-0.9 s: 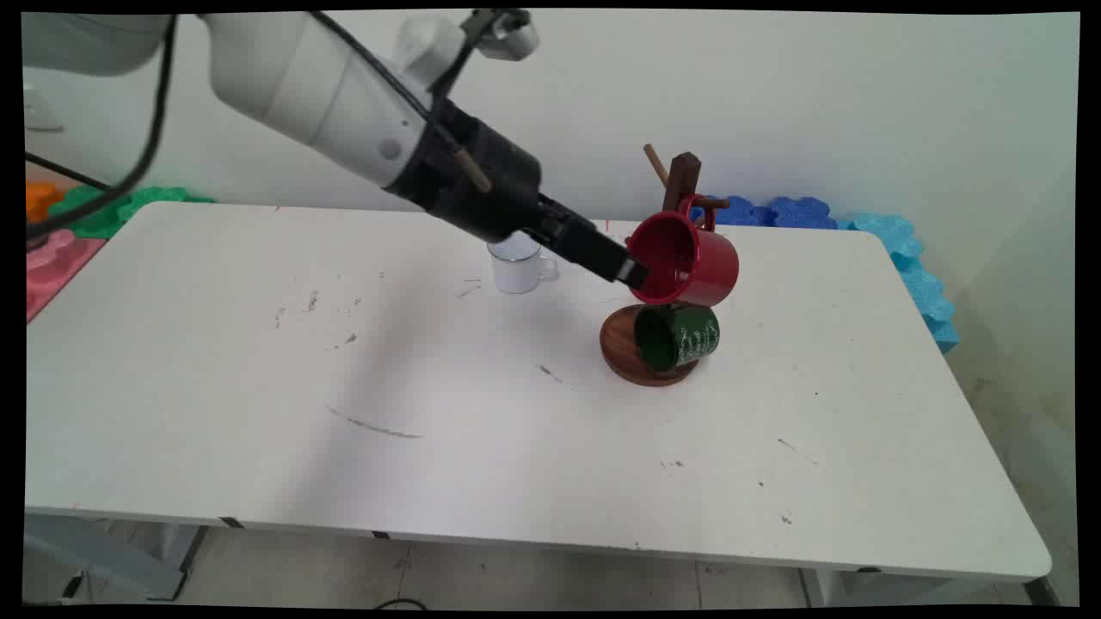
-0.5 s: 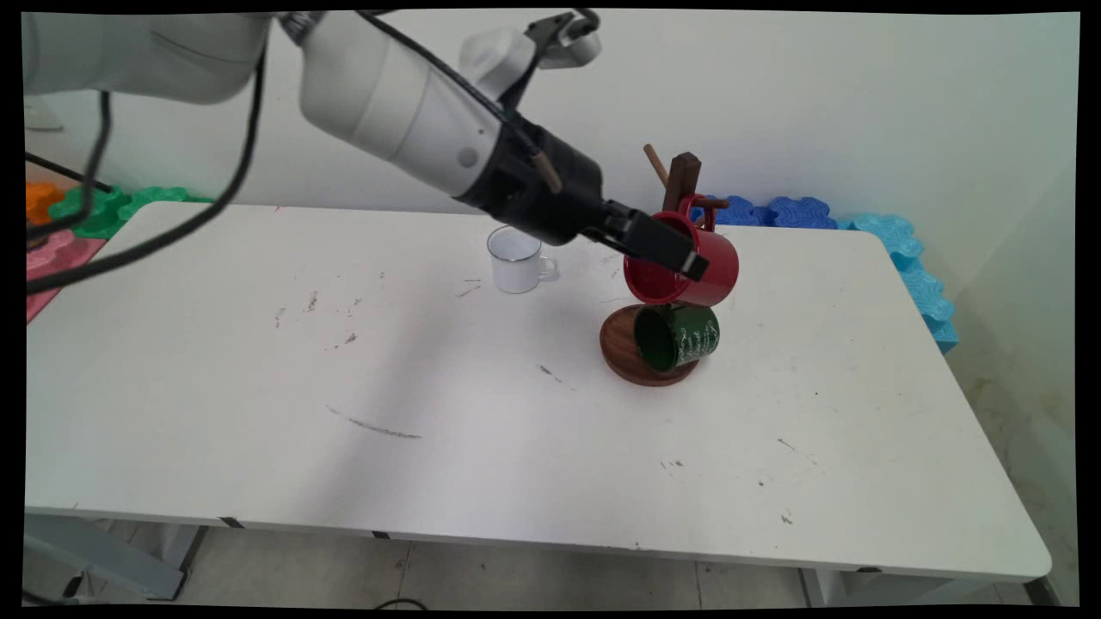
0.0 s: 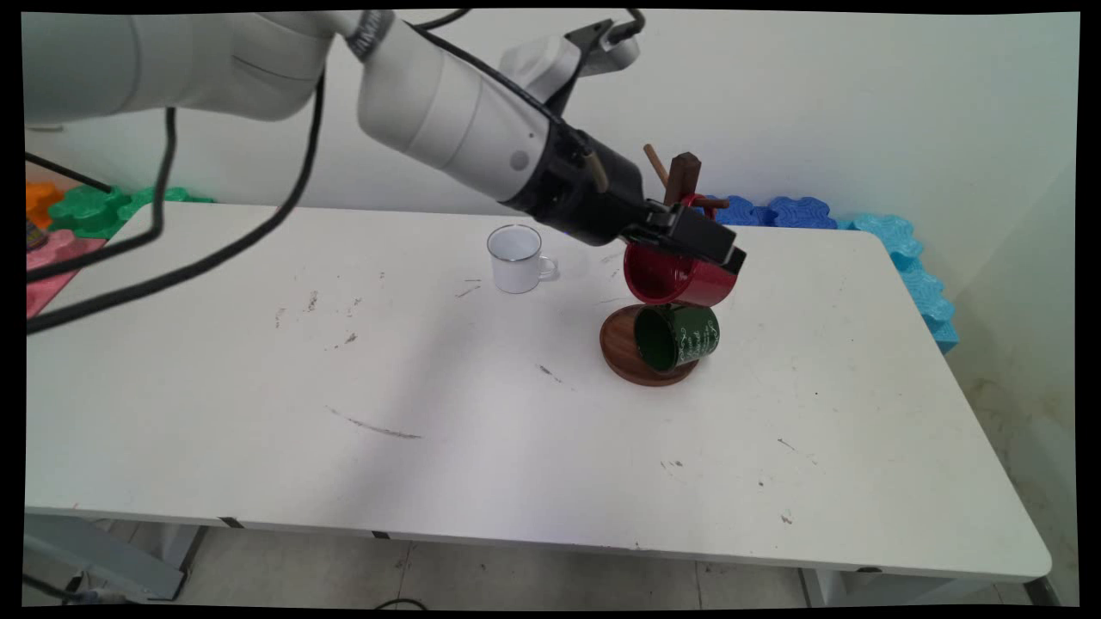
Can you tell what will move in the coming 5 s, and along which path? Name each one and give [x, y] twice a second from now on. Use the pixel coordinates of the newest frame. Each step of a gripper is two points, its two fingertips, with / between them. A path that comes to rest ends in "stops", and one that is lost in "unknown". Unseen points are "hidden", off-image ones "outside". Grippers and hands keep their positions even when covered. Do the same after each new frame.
red mug: [683, 260] [683, 260] [683, 260] [683, 260] [685, 261] [702, 269] [719, 270] [734, 266] [750, 262] [766, 277] [783, 315]
green mug: [676, 335] [676, 335] [676, 335] [676, 335] [676, 336] [682, 338] [699, 342] stops
robot gripper: [740, 263]/[705, 251] [762, 257]/[721, 246] [770, 257]/[726, 246] [775, 261]/[731, 249] [778, 268]/[738, 255] [763, 274]/[753, 267] [768, 275]/[757, 268] [772, 275]/[762, 268] [781, 273]/[771, 267] [786, 278]/[777, 272] [783, 294]/[774, 287]

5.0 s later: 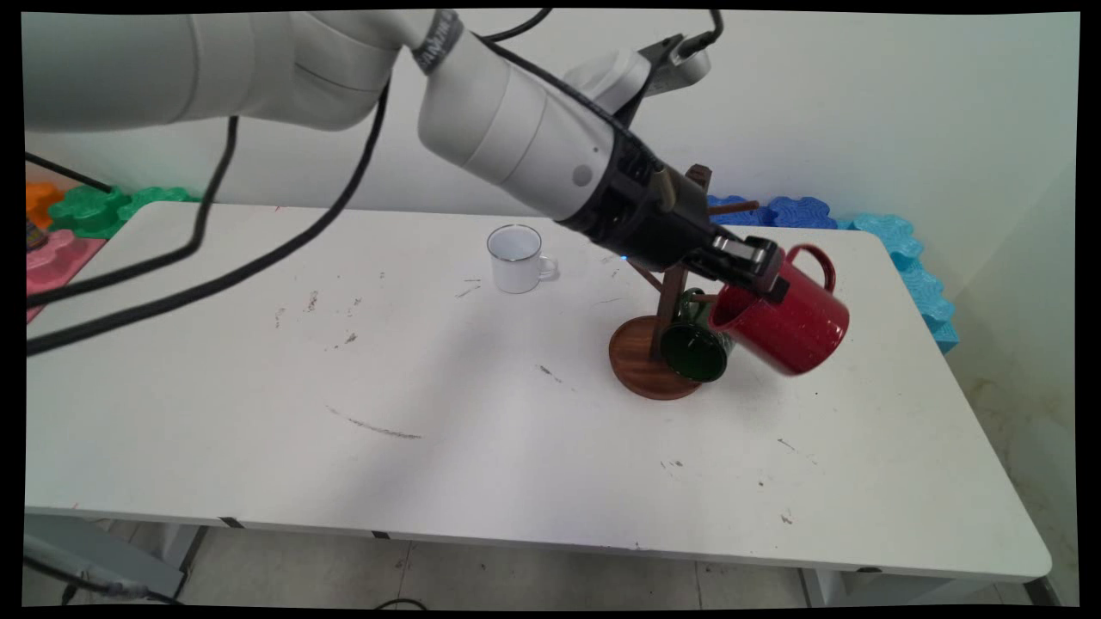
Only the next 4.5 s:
red mug: [783, 315] [743, 337] [695, 344] [632, 341] [588, 330] [546, 318] [506, 306] [495, 301] [489, 304] [480, 304]
robot gripper: [783, 294]/[774, 287] [740, 315]/[735, 308] [690, 322]/[686, 315] [624, 322]/[624, 315] [577, 316]/[579, 309] [533, 310]/[535, 304] [490, 304]/[494, 299] [479, 300]/[483, 294] [471, 306]/[475, 301] [461, 323]/[472, 300]

